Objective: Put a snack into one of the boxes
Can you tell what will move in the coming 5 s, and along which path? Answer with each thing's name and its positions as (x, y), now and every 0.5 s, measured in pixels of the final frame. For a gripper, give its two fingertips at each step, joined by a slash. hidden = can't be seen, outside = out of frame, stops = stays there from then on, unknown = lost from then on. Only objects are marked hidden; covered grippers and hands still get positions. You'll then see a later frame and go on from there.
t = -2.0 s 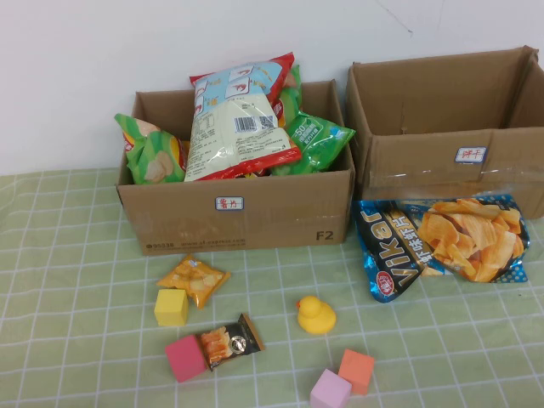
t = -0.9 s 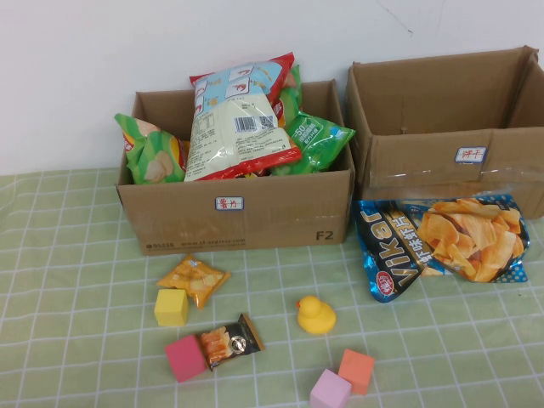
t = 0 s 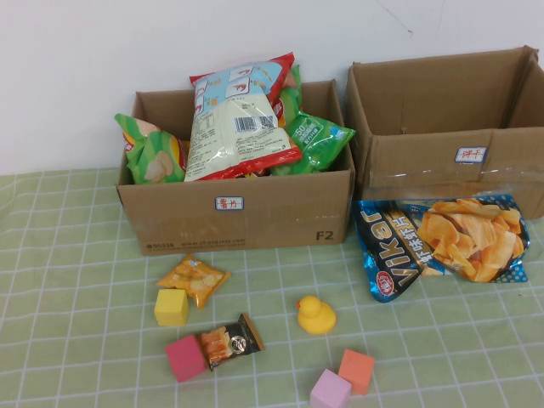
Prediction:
robot's left gripper: outside outside outside (87, 299)/(87, 299) (176, 258)/(195, 268) (178, 257)/(218, 281) (187, 262)/(221, 282) (184, 251)/(208, 263) (166, 229)/(194, 238) (171, 264)/(207, 279) (180, 273)/(220, 291)

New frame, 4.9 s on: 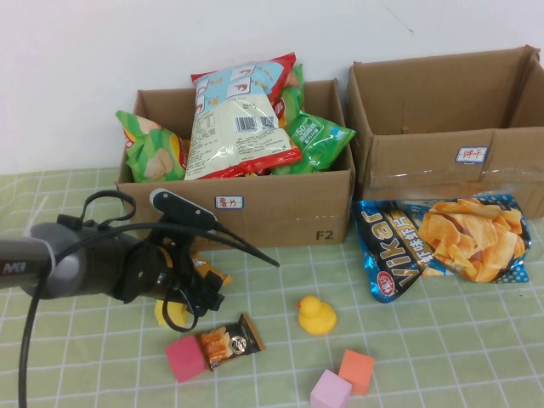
small orange snack packet: (196, 277) (199, 269) (243, 218) (286, 167) (405, 66) (432, 90) hidden hidden hidden hidden hidden
robot's left gripper: (178, 272)/(218, 290) (191, 280)/(213, 291) (179, 259)/(196, 265) (274, 176)/(293, 186) (401, 52)/(422, 61) (424, 59)/(456, 76) (387, 93)/(391, 95) (319, 0)/(319, 0) (242, 167)/(242, 167) (227, 337)/(227, 337) (248, 324)/(257, 334)
robot's right gripper: outside outside outside outside outside outside outside outside outside outside (516, 296)/(516, 296)

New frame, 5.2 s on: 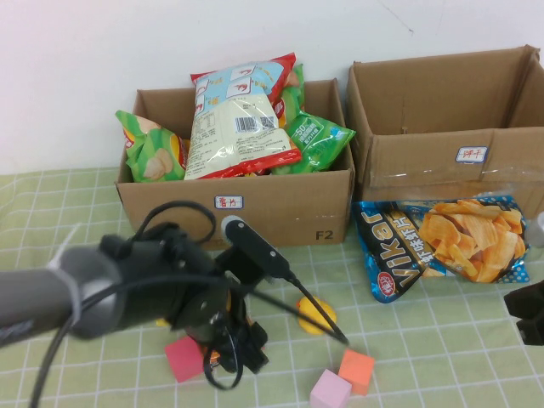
robot's left gripper: (221, 317)/(254, 347) (221, 326)/(249, 355) (222, 337)/(246, 367) (228, 341)/(243, 361) (336, 177)/(357, 194) (398, 61)/(422, 72) (383, 95)/(425, 114) (346, 97)/(348, 97) outside (177, 205)/(177, 206) outside
robot's right gripper: (511, 303)/(511, 303) (511, 301)/(511, 301) (510, 303)/(510, 303) (507, 303)/(507, 303) (506, 303)/(506, 303) (508, 300)/(508, 300) (506, 300)/(506, 300) (485, 310)/(498, 303) (459, 306)/(489, 279) (471, 302)/(492, 259) (457, 316)/(464, 270)

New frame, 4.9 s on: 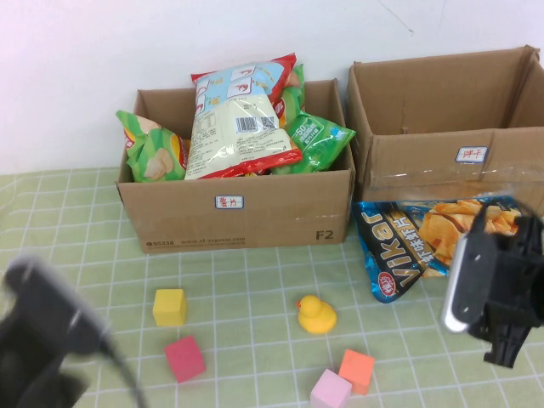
blue chip bag: (440, 243) (440, 243) (437, 243) (432, 241) (403, 257) (403, 263) (384, 221) (365, 178) (311, 75) (239, 26) (194, 45)
robot's left gripper: (85, 377)/(86, 377) outside (3, 395)/(4, 395) stops
robot's right gripper: (455, 307)/(465, 259) (445, 297)/(451, 258) (425, 286)/(429, 248) (429, 258)/(430, 251) (391, 258)/(391, 257) (400, 260)/(401, 259) (405, 213)/(405, 212) (375, 161)/(376, 160) (311, 38)/(312, 37) outside (191, 31)/(192, 30)

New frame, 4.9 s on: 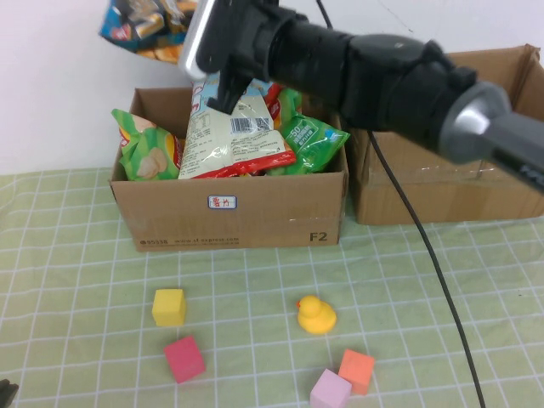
blue chip bag: (187, 37) (224, 77) (223, 85) (221, 86) stops
robot's right gripper: (189, 21)/(190, 20) (204, 72)/(206, 66) (184, 92)/(210, 63) (146, 82)/(176, 51) (145, 42)/(146, 42) (235, 133)/(235, 133) (410, 203)/(410, 203) (511, 223)/(511, 223) outside (470, 351)/(470, 351) outside

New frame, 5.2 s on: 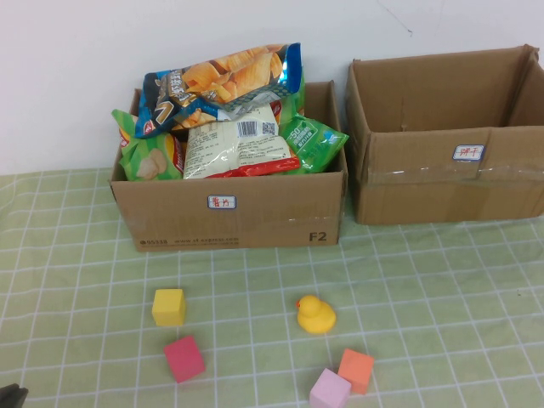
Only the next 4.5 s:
robot's left gripper: (14, 398)/(14, 398) (14, 398)/(14, 398) (17, 399)/(17, 399) (17, 398)/(17, 398) outside outside outside stops

